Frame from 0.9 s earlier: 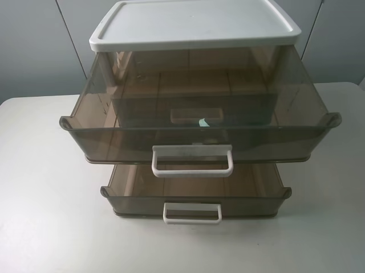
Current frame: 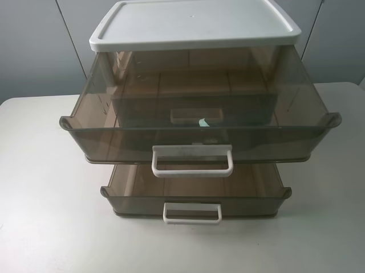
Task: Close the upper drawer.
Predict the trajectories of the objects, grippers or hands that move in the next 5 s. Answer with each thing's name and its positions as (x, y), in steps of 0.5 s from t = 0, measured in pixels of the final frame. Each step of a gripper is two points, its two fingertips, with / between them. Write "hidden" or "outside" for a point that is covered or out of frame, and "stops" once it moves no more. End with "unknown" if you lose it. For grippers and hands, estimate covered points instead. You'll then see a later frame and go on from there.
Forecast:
translucent brown drawer with white handle: (197, 107) (197, 107) (197, 107) (197, 107) (197, 107) (197, 107) (195, 85) (194, 77) (194, 77) (194, 72) (193, 62)
black robot gripper: outside outside (347, 56)/(331, 74) (238, 52)/(206, 138) (164, 201)/(223, 246) (166, 235)/(211, 265) (186, 190)/(209, 212) (172, 212)/(204, 239) (170, 225)/(193, 248) (187, 189)/(194, 203) (199, 145)/(207, 157)

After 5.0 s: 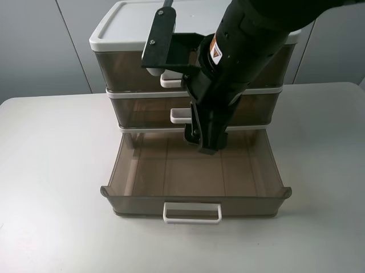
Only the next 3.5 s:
black robot gripper: (200, 142)/(208, 153) (232, 115)/(242, 127) (307, 68)/(317, 80) outside outside outside outside outside

